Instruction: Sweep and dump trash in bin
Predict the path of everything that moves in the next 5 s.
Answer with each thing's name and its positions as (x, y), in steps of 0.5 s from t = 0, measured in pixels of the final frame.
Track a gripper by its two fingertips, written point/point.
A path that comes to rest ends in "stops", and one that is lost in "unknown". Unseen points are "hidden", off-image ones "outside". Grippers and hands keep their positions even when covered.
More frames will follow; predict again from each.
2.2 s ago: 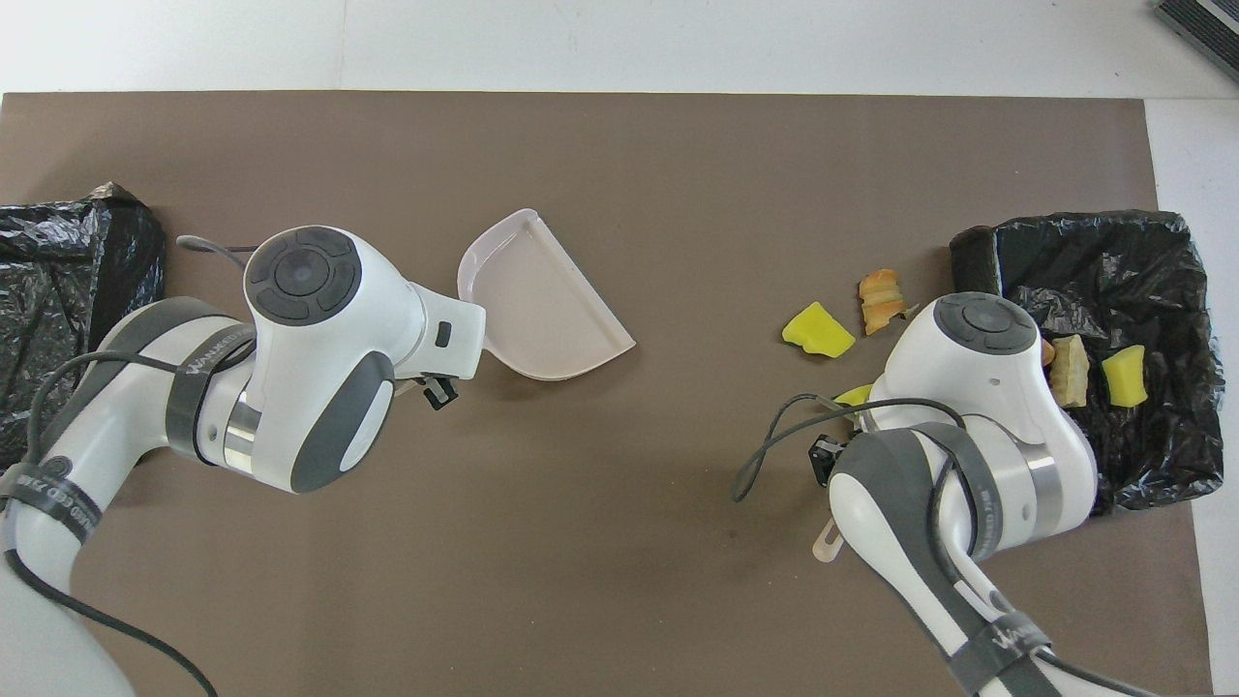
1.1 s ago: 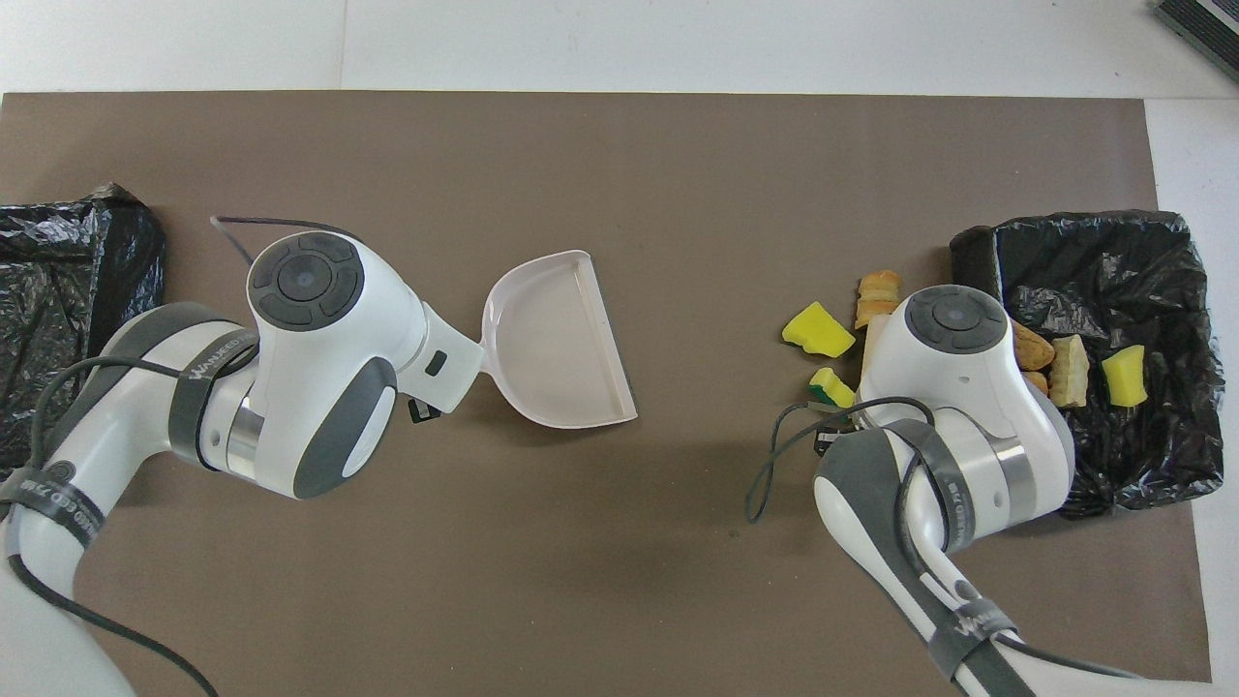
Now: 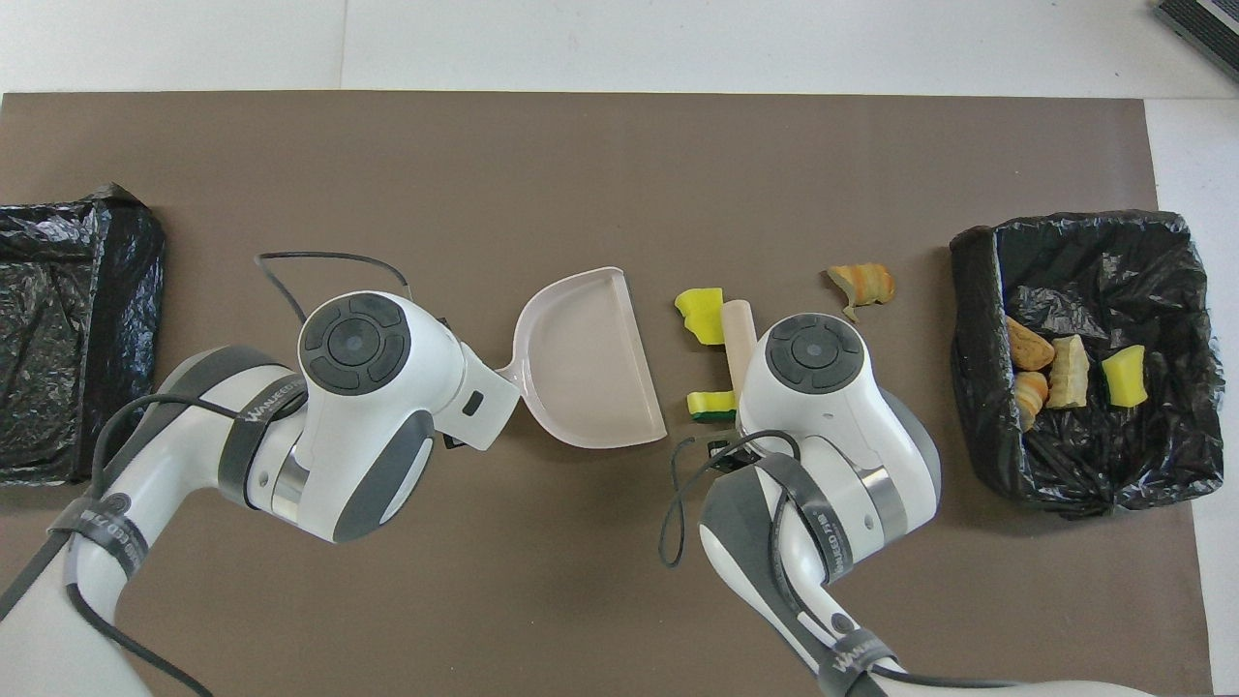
beige dustpan: (567, 364) (584, 360) (580, 349) (570, 342) (561, 338) (557, 333) (554, 329) (541, 316) (523, 302) (500, 292) (495, 293)
beige hand brush: (753, 424) (694, 414) (665, 398) (651, 370) (658, 342) (672, 328) (669, 321) (664, 317) (659, 314) (712, 318) (808, 323)
yellow sponge piece: (701, 314) (647, 296) (615, 297) (601, 289) (599, 296) (591, 296) (589, 293) (575, 280) (556, 264) (520, 253) (495, 254)
yellow and green sponge piece: (712, 405) (644, 414) (623, 402) (614, 385) (613, 365) (615, 347) (615, 340) (597, 327) (576, 312) (545, 303) (529, 305)
robot's left gripper: (465, 399)/(459, 374) (486, 395)/(481, 370) (482, 378)/(478, 353) (473, 374)/(469, 349) (463, 370)/(458, 345) (460, 368)/(455, 344) (458, 362)/(453, 338) (444, 357)/(438, 333) (427, 343)/(423, 319) (386, 330)/(380, 306) (382, 332)/(376, 308)
robot's right gripper: (774, 466)/(754, 468) (708, 460)/(689, 462) (680, 450)/(660, 452) (662, 420)/(642, 421) (673, 384)/(654, 386) (687, 373)/(668, 374) (690, 367)/(671, 369) (674, 361)/(656, 363) (671, 354)/(653, 356) (695, 359)/(677, 362) (840, 363)/(819, 366)

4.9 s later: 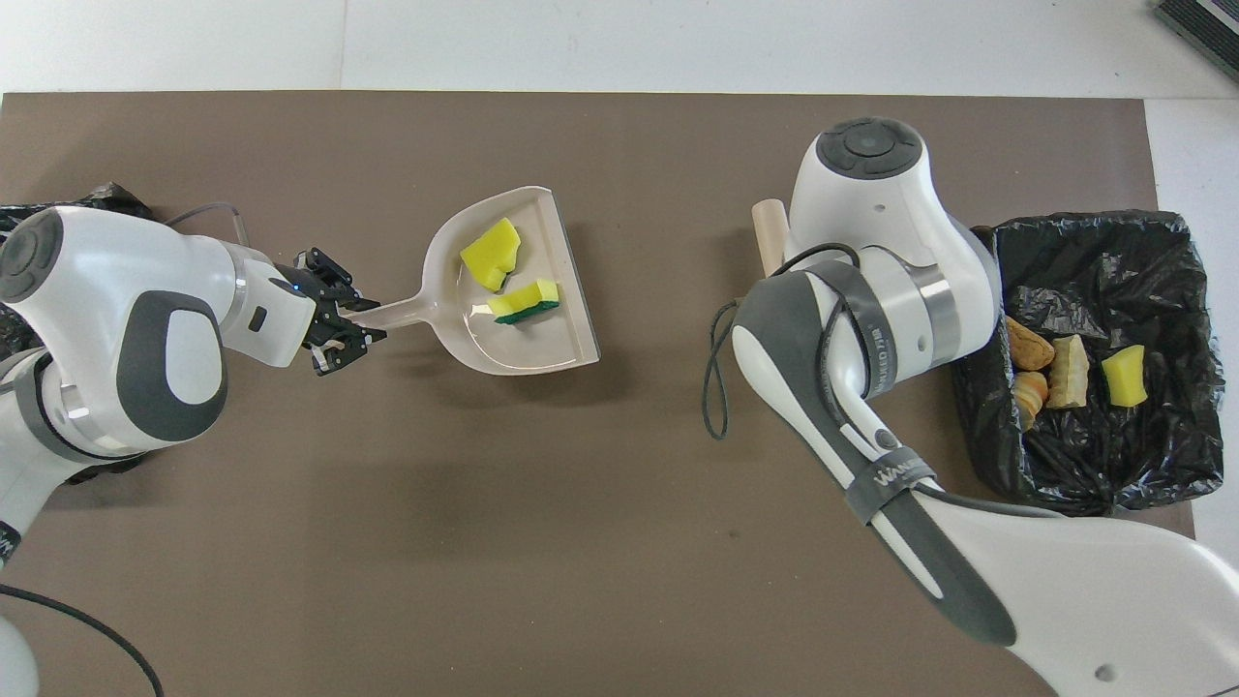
beige dustpan: (490, 290) (536, 309) (533, 315) (547, 329) (563, 337) (557, 330) (539, 324) (502, 315) (436, 300) (345, 304) (167, 326)
beige hand brush: (790, 325) (942, 306) (892, 328) (777, 333) (686, 342) (652, 345) (652, 341) (678, 353) (678, 431) (631, 548) (605, 562)
yellow sponge piece: (490, 252) (534, 273) (531, 279) (548, 292) (563, 300) (553, 294) (534, 289) (495, 279) (426, 263) (342, 267) (167, 283)
yellow and green sponge piece: (523, 302) (570, 323) (567, 329) (585, 342) (602, 349) (598, 345) (582, 339) (541, 330) (471, 316) (379, 322) (198, 347)
croissant piece: hidden (861, 287) (839, 288) (725, 290) (639, 285) (604, 277) (583, 274) (545, 264) (481, 249) (400, 252) (229, 269)
robot's left gripper: (378, 331)/(372, 307) (432, 345)/(424, 321) (431, 352)/(423, 328) (444, 364)/(438, 340) (474, 379)/(467, 355) (458, 366)/(452, 342) (442, 360)/(437, 336) (406, 351)/(401, 326) (314, 326)/(312, 300) (222, 316)/(222, 289) (13, 346)/(16, 317)
robot's right gripper: (816, 364)/(795, 367) (967, 343)/(944, 345) (915, 358)/(896, 361) (787, 369)/(768, 371) (704, 383)/(685, 385) (662, 385)/(643, 387) (666, 390)/(647, 392) (714, 377)/(694, 380) (695, 499)/(672, 501) (651, 627)/(629, 628) (613, 624)/(592, 624)

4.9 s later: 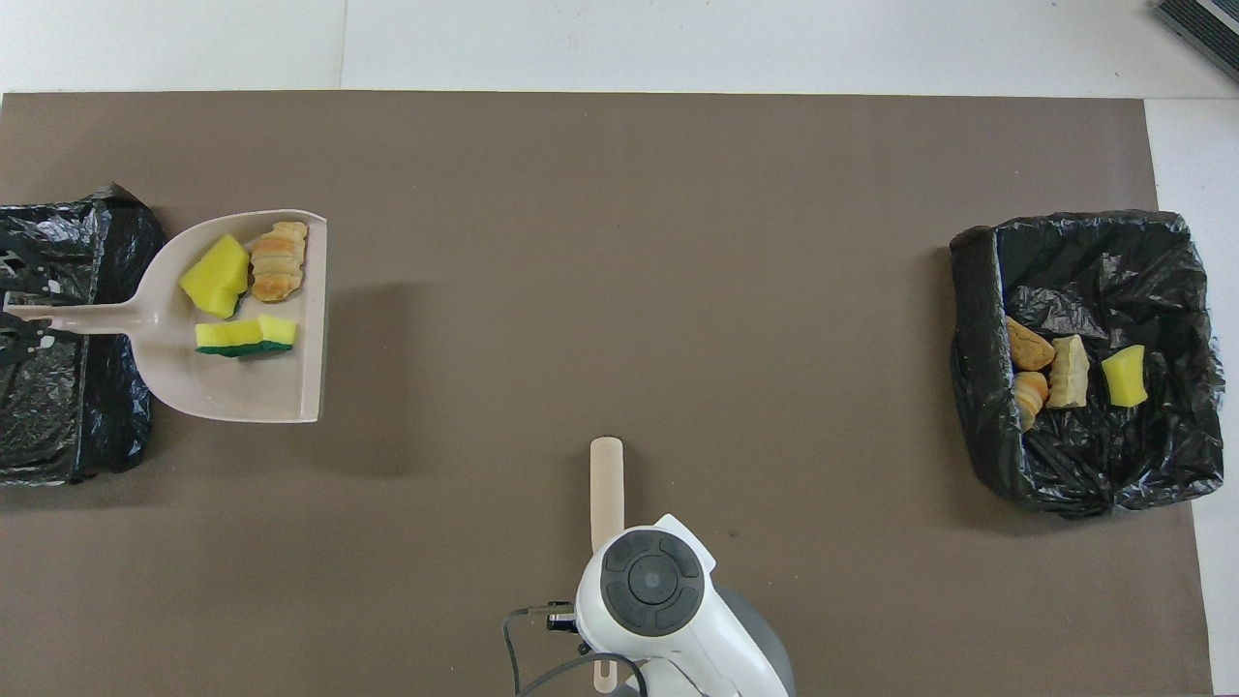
beige dustpan: (213, 316) (40, 354) (4, 358) hidden hidden hidden (8, 314) (98, 308) (217, 284) (340, 256) (453, 221)
yellow sponge piece: (215, 275) (35, 303) hidden (19, 360) (14, 389) stops
yellow and green sponge piece: (246, 337) (68, 374) (4, 372) hidden hidden hidden hidden hidden hidden hidden hidden
croissant piece: (279, 261) (94, 291) (21, 289) (21, 276) (17, 275) (17, 275) hidden (17, 275) hidden (17, 275) (17, 275)
robot's left gripper: (68, 333)/(70, 304) outside outside outside outside outside outside outside (74, 338)/(60, 311) (249, 333)/(227, 313) (412, 307)/(387, 298)
robot's right gripper: (621, 623)/(600, 623) (616, 624)/(593, 623) (645, 599)/(569, 594) (762, 469)/(677, 470) (998, 344)/(907, 347) (1106, 307)/(1002, 309) (1190, 299)/(1087, 294) (1178, 302)/(1075, 299) stops

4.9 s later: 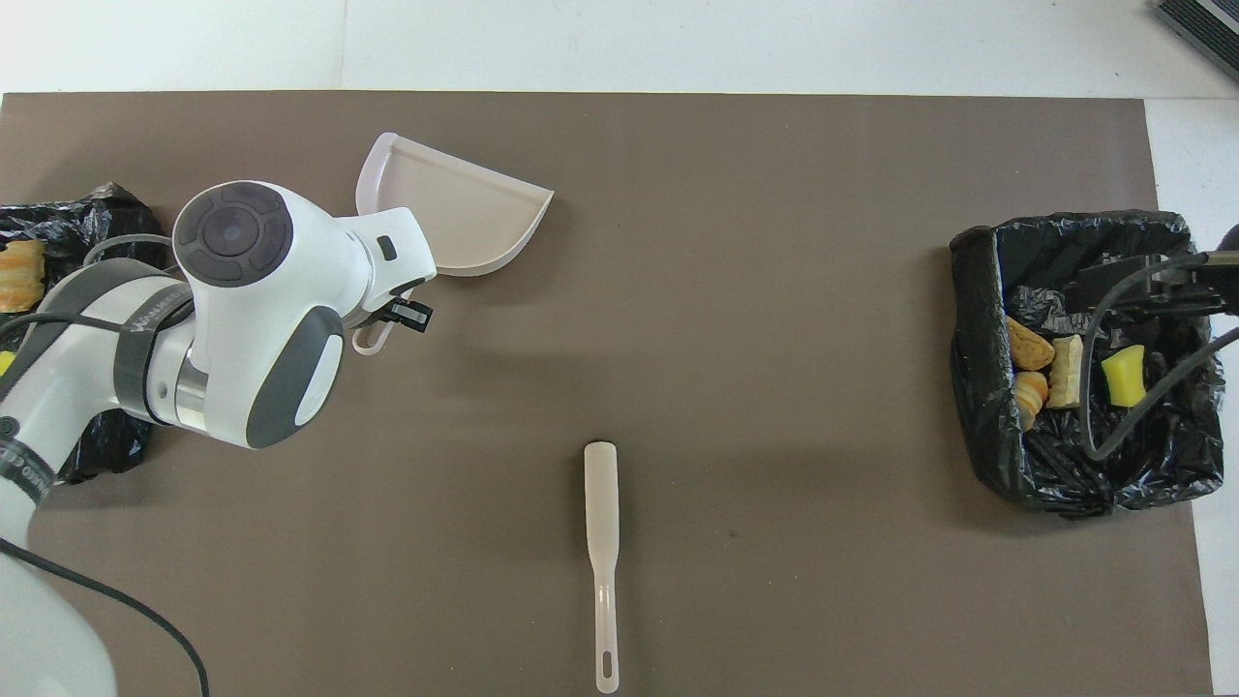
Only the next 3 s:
beige dustpan: (439, 223) (546, 213) (597, 231) stops
robot's left gripper: (398, 311)/(373, 301) (536, 300)/(510, 297) (602, 318)/(567, 315) (549, 281)/(471, 283) (382, 252)/(297, 250) (221, 290)/(121, 281) (155, 350)/(48, 335)

